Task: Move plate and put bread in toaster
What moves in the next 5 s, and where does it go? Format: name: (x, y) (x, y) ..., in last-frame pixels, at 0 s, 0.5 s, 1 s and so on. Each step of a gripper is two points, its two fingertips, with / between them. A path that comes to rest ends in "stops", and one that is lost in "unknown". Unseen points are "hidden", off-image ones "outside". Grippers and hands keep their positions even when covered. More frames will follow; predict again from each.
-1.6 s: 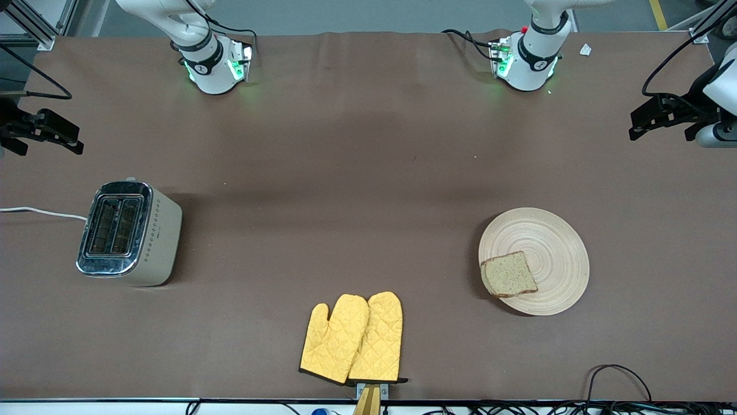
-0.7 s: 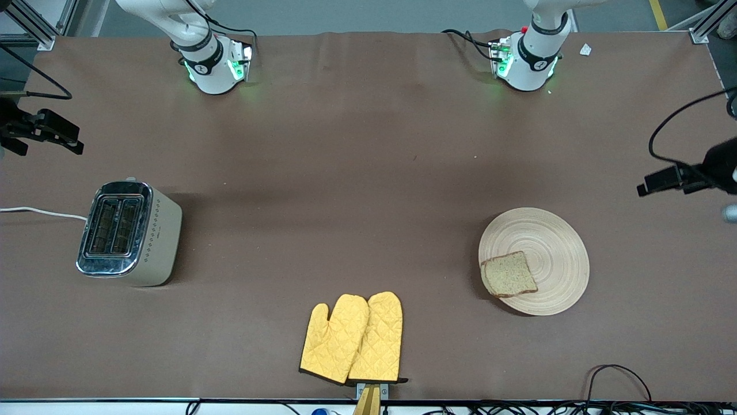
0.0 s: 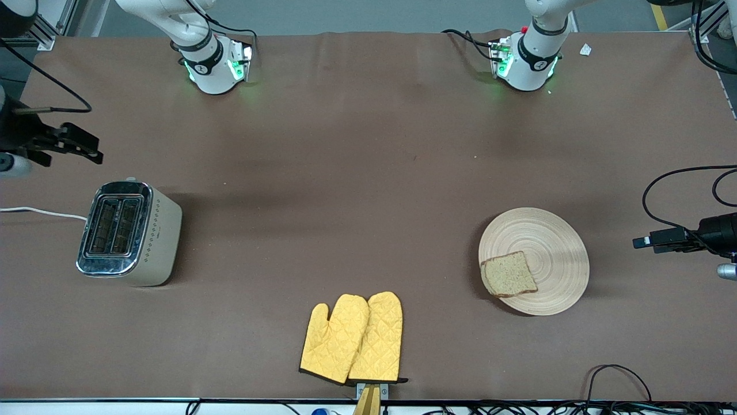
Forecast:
round wooden plate: (533, 261) (533, 261) (533, 261) (533, 261) (533, 261) (533, 261) (520, 258) (471, 248) (430, 238) (388, 229) (357, 222)
slice of bread: (509, 274) (509, 274) (509, 274) (509, 274) (509, 274) (508, 273) (493, 266) (444, 250) (403, 239) (362, 228) (331, 221)
robot's left gripper: (635, 245)/(653, 249) (602, 252)/(608, 258) (582, 253)/(586, 258) (578, 255)/(581, 259) (575, 255)/(577, 258) (570, 254)/(572, 257) (565, 256)/(566, 257) (511, 253)/(512, 254) (436, 230)/(437, 231) (402, 229)/(403, 230) (392, 232)/(393, 233)
robot's right gripper: (54, 163)/(102, 161) (107, 185)/(149, 180) (132, 187)/(169, 181) (145, 196)/(181, 190) (145, 196)/(181, 190) (145, 196)/(181, 191) (156, 197)/(192, 192) (195, 212)/(227, 207) (216, 235)/(247, 233) (228, 246)/(258, 244) (255, 234)/(284, 237)

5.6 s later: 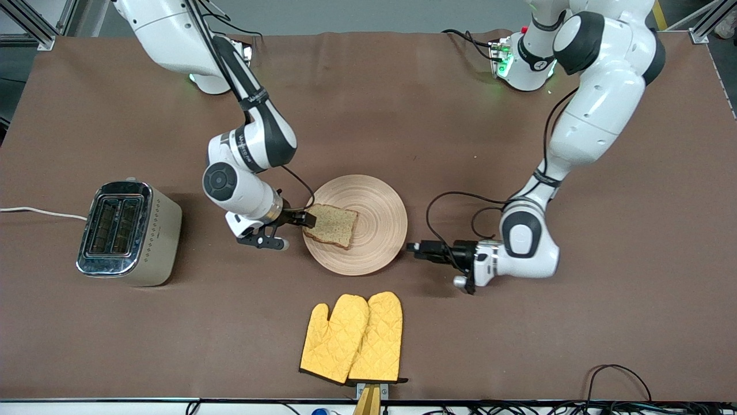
slice of bread: (330, 226) (330, 226) (330, 226) (330, 226) (330, 226) (330, 226) (327, 226) (296, 229) hidden hidden hidden
robot's left gripper: (407, 246)/(414, 253) (489, 279)/(497, 283) (553, 287)/(566, 289) (594, 269)/(615, 269) (613, 220)/(649, 223) (631, 162)/(681, 165) (642, 130)/(693, 131) (637, 117)/(688, 117) stops
robot's right gripper: (282, 221)/(311, 225) (296, 217)/(318, 220) (296, 220)/(312, 221) (297, 221)/(310, 222) (299, 220)/(310, 221) (302, 221)/(310, 221) (306, 221)/(307, 222) (275, 219)/(276, 219) (194, 200)/(195, 200) (126, 194)/(127, 194) (85, 194)/(86, 194)

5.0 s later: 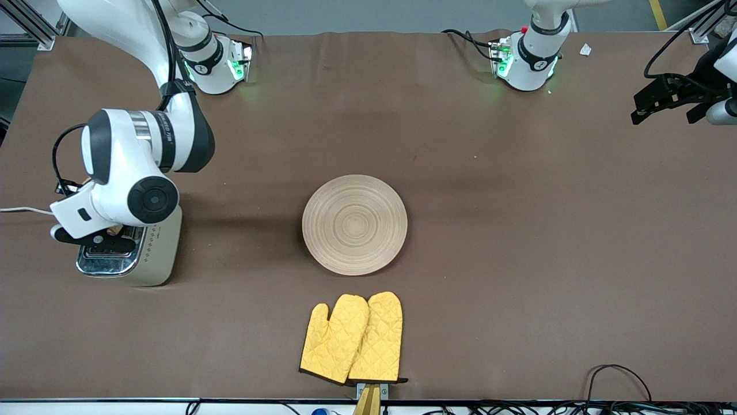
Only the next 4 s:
slice of bread: hidden (98, 195) (99, 202) (100, 206) hidden (117, 229) stops
robot's right gripper: (85, 194)/(86, 194) (81, 197)/(82, 197) (82, 204)/(83, 204) (82, 210)/(83, 210) (79, 212)/(93, 214) (81, 212)/(128, 220) (65, 173)/(113, 182) (14, 139)/(60, 145) (19, 150)/(67, 154)

